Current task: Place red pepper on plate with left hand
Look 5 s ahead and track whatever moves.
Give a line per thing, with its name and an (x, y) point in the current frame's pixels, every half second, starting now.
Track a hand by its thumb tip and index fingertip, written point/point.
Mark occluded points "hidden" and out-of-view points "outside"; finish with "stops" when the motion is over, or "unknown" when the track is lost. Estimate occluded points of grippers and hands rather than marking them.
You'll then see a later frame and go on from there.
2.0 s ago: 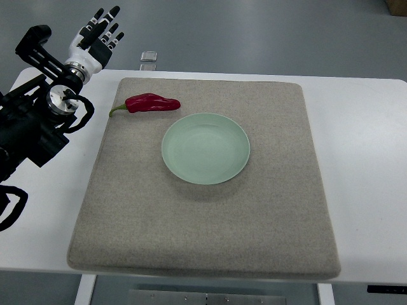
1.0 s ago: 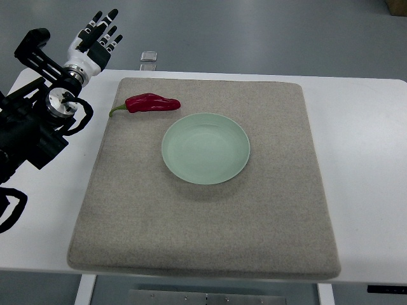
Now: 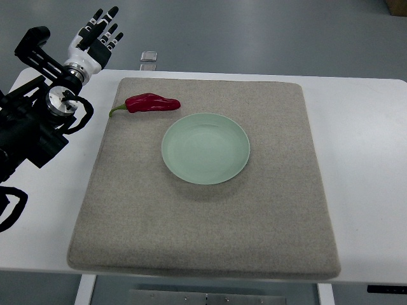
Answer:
black and white robot hand: (116, 8)/(101, 10) (135, 14)/(118, 7) (152, 27)/(136, 8) (164, 70)/(158, 32) (158, 101)/(166, 59) (150, 111)/(163, 72) (153, 119)/(167, 82) (153, 119)/(168, 83) (153, 119)/(165, 100) (154, 112)/(164, 99) (158, 105)/(166, 94)

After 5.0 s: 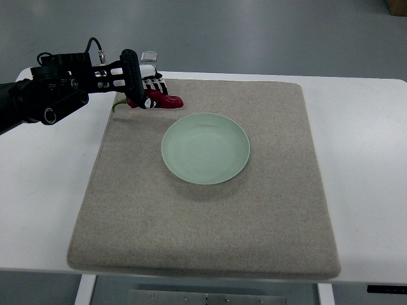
red pepper: (152, 100) (185, 110) (208, 123) (216, 135) (214, 139) stops
black and white robot hand: (158, 105)/(167, 94) (189, 115)/(200, 105) (211, 130)/(223, 120) (218, 143)/(233, 131) (213, 148)/(238, 123) (200, 128)/(221, 95) (181, 94)/(189, 54) (163, 57)/(157, 18) (151, 22)/(128, 2) (142, 13)/(121, 1) (136, 8)/(118, 1)

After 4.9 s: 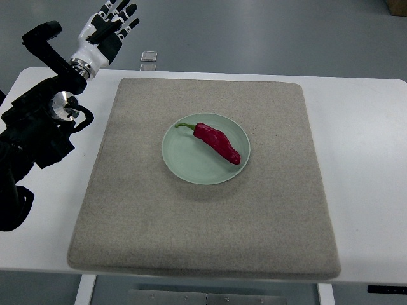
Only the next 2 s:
black and white robot hand: (135, 6)/(116, 0) (140, 14)/(125, 4) (143, 16)/(130, 4) (146, 14)/(132, 2) (148, 13)/(133, 0)

